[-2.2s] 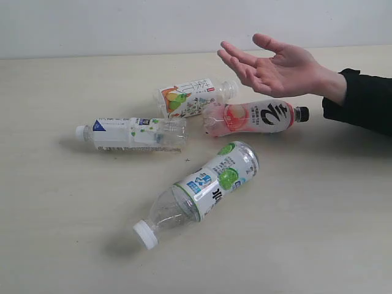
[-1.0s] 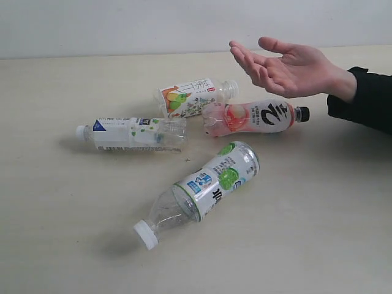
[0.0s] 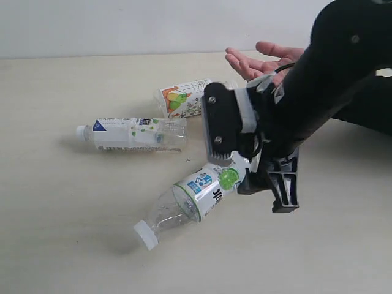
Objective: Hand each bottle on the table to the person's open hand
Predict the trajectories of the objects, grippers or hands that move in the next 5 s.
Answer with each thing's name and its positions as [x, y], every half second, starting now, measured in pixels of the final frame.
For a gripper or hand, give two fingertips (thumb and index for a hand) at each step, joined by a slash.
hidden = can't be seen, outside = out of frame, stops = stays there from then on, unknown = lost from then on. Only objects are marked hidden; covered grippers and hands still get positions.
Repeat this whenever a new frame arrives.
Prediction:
clear bottle with lime label: [201, 192] [201, 192] [201, 192] [206, 194] [214, 184] [250, 95] [291, 47] [272, 83] stops
person's hand: [257, 45]/[227, 50] [255, 51]/[224, 58] [253, 54]/[222, 63] [253, 53]/[222, 64] [253, 51]/[222, 62] [253, 51]/[221, 64] [255, 54]/[220, 68] [258, 57]/[222, 69] [260, 57]/[223, 66] [261, 58]/[222, 67] [263, 58]/[222, 67]
robot's right gripper: [245, 194]/[237, 151] [229, 200]/[208, 150] [223, 204]/[200, 161] [219, 206]/[200, 173] [237, 210]/[218, 173] [240, 89]/[262, 48] [256, 74]/[290, 64] [252, 90]/[285, 82] [251, 90]/[287, 82] [246, 92]/[294, 79] [245, 76]/[296, 59]

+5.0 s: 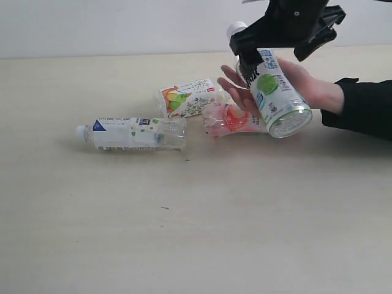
clear bottle with lime label: [269, 85] [311, 7] hidden hidden hidden hidden hidden hidden hidden hidden hidden
person's hand: [263, 58]/[222, 67] outside outside outside outside outside [269, 50]/[225, 76] [267, 76]/[219, 105] [261, 97]/[213, 124] [252, 102]/[209, 124] [265, 91]/[207, 130]
robot's right gripper: [245, 76]/[296, 59] outside outside outside outside outside outside outside outside [364, 51]/[364, 50] [216, 96]/[216, 96]

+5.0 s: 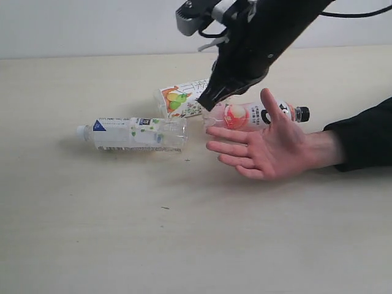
clear bottle with white and blue label: [134, 134] [134, 134] [134, 134] [134, 134] [134, 134] [132, 138] [173, 126] [246, 103] [288, 100] [282, 122] [276, 129]
person's hand: [265, 91]/[207, 130] [264, 91]/[207, 136] [264, 91]/[206, 136] [264, 91]/[207, 136] [264, 91]/[207, 136] [264, 91]/[207, 136] [265, 90]/[210, 128] [268, 89]/[214, 114] [271, 86]/[217, 105] [272, 81]/[219, 105] [269, 79]/[222, 104]
robot's right gripper: [216, 96]/[216, 96] [160, 120]/[166, 95] [148, 136]/[153, 99] [149, 141]/[154, 103] [154, 156]/[158, 118] [156, 156]/[158, 127] [130, 81]/[149, 50] [272, 67]/[311, 46] [273, 115]/[311, 102] [270, 139]/[307, 129] [264, 147]/[300, 137]

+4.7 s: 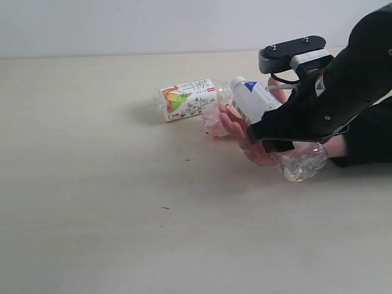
clear bottle with white and blue label: [278, 129] [276, 129] [282, 121] [314, 83] hidden hidden hidden hidden hidden hidden hidden
person's hand: [271, 78]/[220, 106] [268, 80]/[223, 103] [275, 69]/[230, 95] [301, 28]/[252, 69] outside outside outside outside outside outside outside
robot's right gripper: [266, 147]/[302, 137] [260, 149]/[304, 135] [267, 130]/[328, 109] outside outside outside outside outside outside outside outside

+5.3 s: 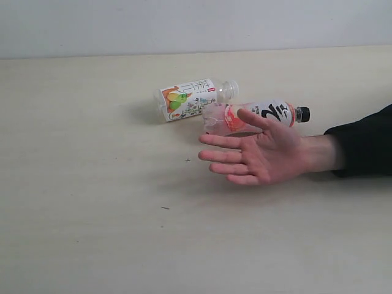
pink bottle with black cap: [254, 118] [254, 118] [254, 118] [254, 118] [254, 118] [254, 118] [254, 118] [253, 116] [251, 114] [251, 114] [260, 111]
person's hand: [239, 112]/[200, 138] [239, 112]/[202, 134] [238, 114]/[203, 134] [236, 116]/[203, 136] [234, 120]/[203, 137] [233, 124]/[204, 138] [233, 125]/[204, 139] [233, 126]/[204, 139] [233, 126]/[204, 140] [232, 128]/[205, 141] [231, 129]/[205, 145]
robot's right gripper: outside outside [384, 20]/[384, 19] [297, 16]/[297, 16] [276, 18]/[276, 18] [269, 72]/[274, 52] [272, 111]/[276, 87] [272, 118]/[269, 94] [270, 123]/[267, 99] [267, 133]/[263, 105] [278, 133]/[272, 106]

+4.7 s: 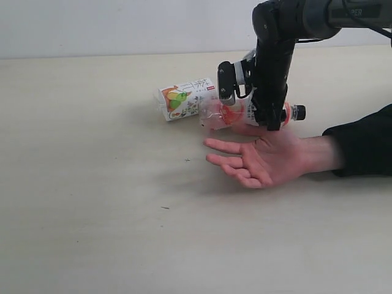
pink bottle with black cap: [251, 114] [266, 108] [276, 56] [273, 79] [263, 104] [257, 115] [253, 119] [253, 121] [252, 118] hidden hidden
person's hand: [232, 129]/[205, 142] [230, 130]/[205, 147] [233, 118]/[203, 127] [243, 103]/[205, 114] [246, 96]/[207, 109] [247, 94]/[210, 107] [250, 94]/[212, 106] [255, 95]/[213, 108] [258, 96]/[211, 130] outside outside
robot's right gripper: [267, 132]/[263, 105] [283, 126]/[277, 100] [290, 81]/[295, 49] [269, 91]/[298, 71] [250, 131]/[283, 121] [246, 138]/[279, 129] [241, 139]/[279, 129] [241, 127]/[280, 117] [282, 44]/[297, 35] [364, 42]/[365, 41] [385, 52]/[385, 52]

